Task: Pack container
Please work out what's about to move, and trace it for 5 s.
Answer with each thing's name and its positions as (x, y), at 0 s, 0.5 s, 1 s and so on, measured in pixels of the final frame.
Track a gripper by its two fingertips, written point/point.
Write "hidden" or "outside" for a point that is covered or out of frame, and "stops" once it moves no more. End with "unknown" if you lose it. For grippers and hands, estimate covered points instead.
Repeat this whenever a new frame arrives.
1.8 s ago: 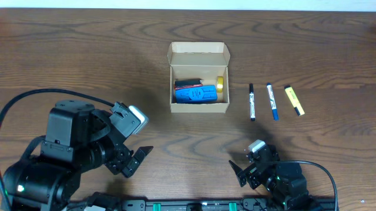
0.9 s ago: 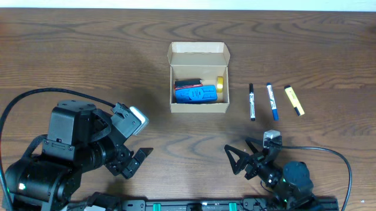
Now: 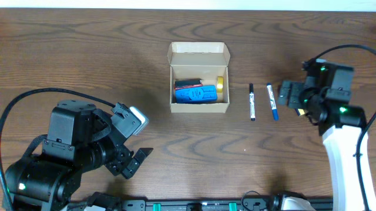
yellow highlighter: (294, 100) (294, 100) (294, 100) (294, 100) (294, 100) (294, 100) (279, 82) (253, 52) (211, 54) (192, 76) (193, 88)
robot's right gripper: (281, 87)/(312, 91) (295, 93)/(323, 95) (286, 97)/(309, 97) (285, 101)/(302, 101) (288, 102)/(301, 102) (291, 102)/(297, 102) (291, 98)/(296, 99) (265, 44)/(270, 42) (209, 57)/(211, 52) (190, 81)/(191, 76) (194, 93)/(195, 89)

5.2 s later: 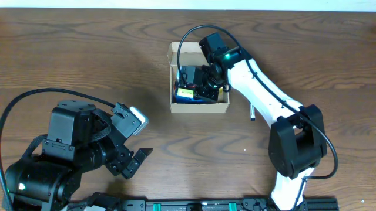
yellow highlighter: (193, 94) (193, 86) (192, 81) (196, 84) (201, 88) stops
blue-capped white marker: hidden hidden hidden hidden hidden (272, 101) (272, 101) (272, 101) (272, 101) (273, 101) (260, 75)
robot's right gripper: (195, 96)/(196, 92) (194, 82)/(194, 78) (195, 82)/(195, 77) (194, 82)/(195, 72) (198, 73)/(203, 60) (260, 68)/(275, 62) (267, 90)/(284, 90) (265, 99)/(280, 99) (268, 101)/(280, 102) (273, 102)/(275, 102) (267, 66)/(269, 66)

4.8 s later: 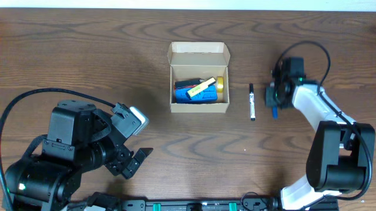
blue-capped white marker: (273, 100) (244, 46) (203, 61) (192, 85) (193, 86) (193, 86) (189, 88) stops
robot's right gripper: (272, 98)/(275, 98) (238, 47)/(240, 46) (199, 63)/(200, 61) (192, 85)/(192, 83) (194, 87)/(194, 85) (196, 88)/(196, 82) (198, 81)/(199, 70) (243, 78)/(252, 68) (246, 95)/(269, 86) (242, 98)/(265, 94) (242, 96)/(264, 96)

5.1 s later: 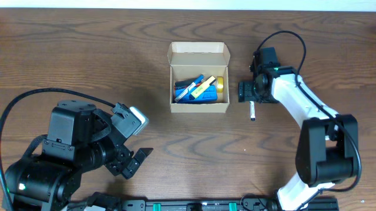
black-capped white marker: (252, 102) (252, 102) (252, 102) (250, 94) (244, 74) (208, 74) (199, 82) (197, 87) stops
robot's left gripper: (126, 124)/(150, 150) (126, 124)/(150, 150) (126, 124)/(150, 150) (126, 124)/(150, 150) (126, 124)/(150, 150) (126, 124)/(150, 150) (126, 124)/(150, 150) (126, 124)/(150, 150) (126, 124)/(150, 150) (127, 119)/(151, 145) (126, 97)/(153, 120)
robot's right gripper: (241, 96)/(264, 97) (243, 99)/(259, 100) (247, 99)/(254, 100) (251, 100)/(252, 100) (242, 66)/(244, 66) (201, 68)/(203, 67) (194, 88)/(194, 87) (193, 92)/(191, 80) (193, 77)/(195, 69) (238, 60)/(238, 60) (247, 75)/(247, 75)

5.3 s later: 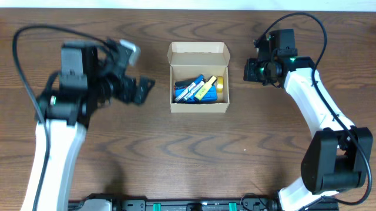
cardboard box with hinged lid: (199, 79) (199, 79) (199, 78) (200, 77) (199, 72) (198, 69) (198, 78) (199, 88) stops
robot's left gripper: (126, 66)/(152, 78) (137, 43)/(151, 45) (152, 53)/(152, 53) (168, 51)/(168, 51) (173, 52)/(173, 52) (175, 37)/(175, 37) (175, 27)/(175, 27) (179, 32)/(179, 32) (181, 20)/(182, 20) (177, 19)/(180, 20) (166, 56)/(181, 63)
robot's right gripper: (245, 71)/(245, 71) (238, 69)/(238, 69) (231, 63)/(231, 63) (229, 58)/(229, 58) (224, 50)/(224, 50) (219, 44)/(219, 44) (219, 35)/(219, 35) (217, 60)/(217, 60) (232, 54)/(232, 54) (237, 57)/(237, 57) (238, 67)/(238, 67)

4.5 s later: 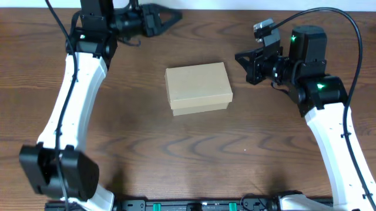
robot's left gripper: (177, 19)/(180, 20) (166, 56)/(181, 63) (175, 84)/(175, 84) (181, 96)/(182, 96) (182, 97)/(182, 97) (165, 93)/(165, 93) (144, 114)/(145, 115) (138, 129)/(138, 129) (135, 143)/(135, 143) (129, 173)/(129, 173) (120, 169)/(147, 188)
robot's right gripper: (237, 57)/(237, 57) (238, 67)/(238, 67) (226, 79)/(226, 79) (220, 91)/(220, 91) (220, 92)/(220, 92) (242, 80)/(242, 80) (242, 92)/(242, 92) (228, 96)/(228, 96) (231, 111)/(231, 111) (247, 144)/(247, 144) (248, 177)/(274, 165)

